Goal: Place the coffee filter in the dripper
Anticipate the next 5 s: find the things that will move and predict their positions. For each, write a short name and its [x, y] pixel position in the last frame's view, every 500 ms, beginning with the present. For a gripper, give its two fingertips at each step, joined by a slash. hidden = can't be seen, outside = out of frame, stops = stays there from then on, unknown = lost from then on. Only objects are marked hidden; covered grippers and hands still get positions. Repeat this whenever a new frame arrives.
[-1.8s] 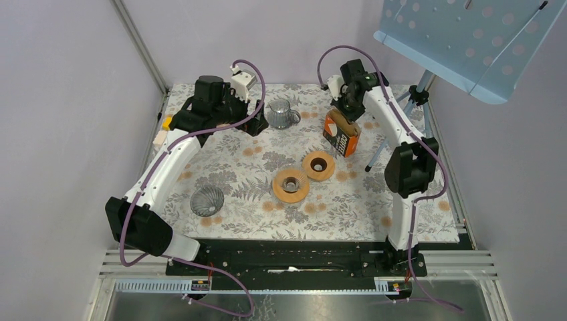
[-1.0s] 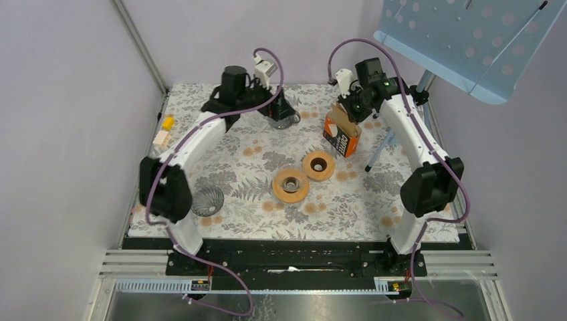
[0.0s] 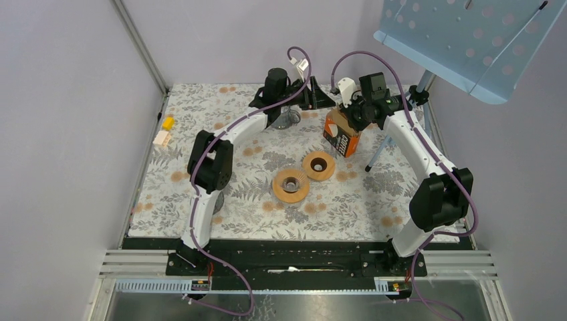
brown paper coffee filter: [343, 124] [343, 122] [343, 122] [343, 122] [343, 122] [343, 122] [343, 122] [343, 122] [342, 121] [336, 112] [322, 101]
robot's left gripper: [327, 104]/[335, 103] [332, 104]/[336, 111] [334, 107]/[336, 116] [334, 103]/[336, 116] [334, 102]/[335, 118] [334, 103]/[335, 116] [333, 107]/[333, 112] [334, 110]/[334, 111] [333, 109]/[333, 109] [325, 100]/[326, 100] [307, 89]/[307, 89]
robot's right gripper: [350, 125]/[350, 125] [351, 122]/[351, 122] [351, 123]/[351, 123] [351, 123]/[351, 123] [350, 124]/[350, 124] [350, 123]/[350, 123] [351, 123]/[351, 123] [351, 123]/[351, 123] [351, 124]/[355, 121] [348, 124]/[362, 112] [347, 110]/[364, 91]

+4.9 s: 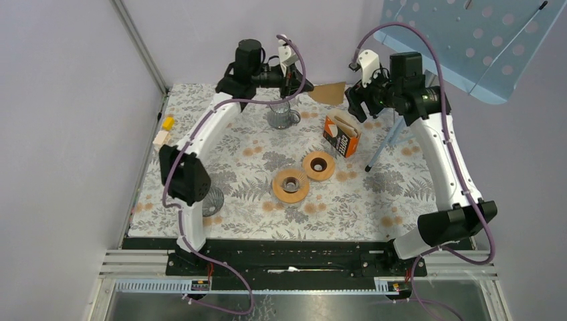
brown paper coffee filter: [328, 93] [306, 124] [294, 137] [293, 141] [293, 148] [292, 150] [290, 147] [290, 151] stops
robot's left gripper: [314, 87]/[314, 87] [288, 115]/[288, 115] [281, 130]/[281, 131] [279, 133]/[279, 133] [284, 139]/[284, 139] [264, 119]/[269, 133] [263, 133]/[265, 148] [268, 132]/[270, 142] [271, 132]/[272, 141] stops
robot's right gripper: [349, 110]/[366, 94] [323, 135]/[331, 111] [304, 144]/[306, 130] [312, 143]/[317, 119] [304, 146]/[306, 131] [301, 151]/[301, 151] stops

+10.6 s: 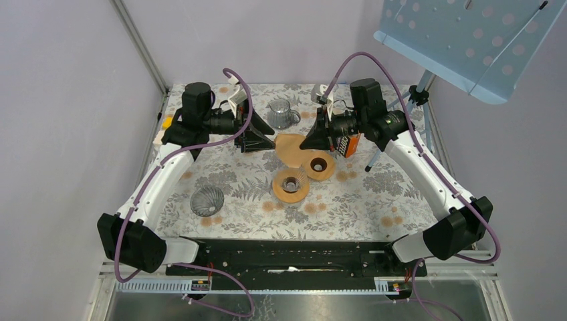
robot's right gripper: [300, 146]/[300, 146] [299, 148]/[299, 148] [301, 152]/[301, 152] stops

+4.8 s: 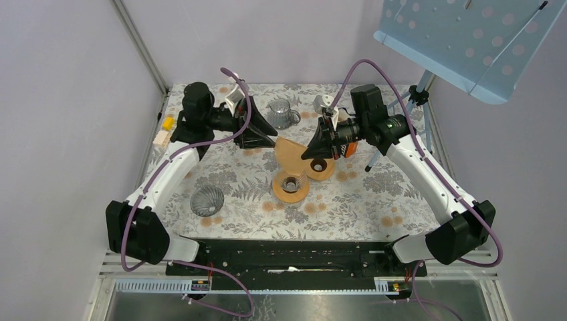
brown paper coffee filter: [291, 156] [291, 154] [292, 155] [294, 157] [294, 160] [293, 167] stops
robot's left gripper: [278, 134]/[276, 143] [284, 145]/[283, 151] [289, 151]/[289, 152] [291, 156]/[291, 156] [290, 151]/[290, 158] [275, 140]/[275, 156] [279, 145]/[278, 159] [280, 148]/[280, 162] stops
robot's right gripper: [301, 156]/[301, 156] [300, 152]/[300, 152] [300, 154]/[301, 143] [300, 155]/[300, 148] [298, 154]/[298, 154] [300, 165]/[300, 165] stops

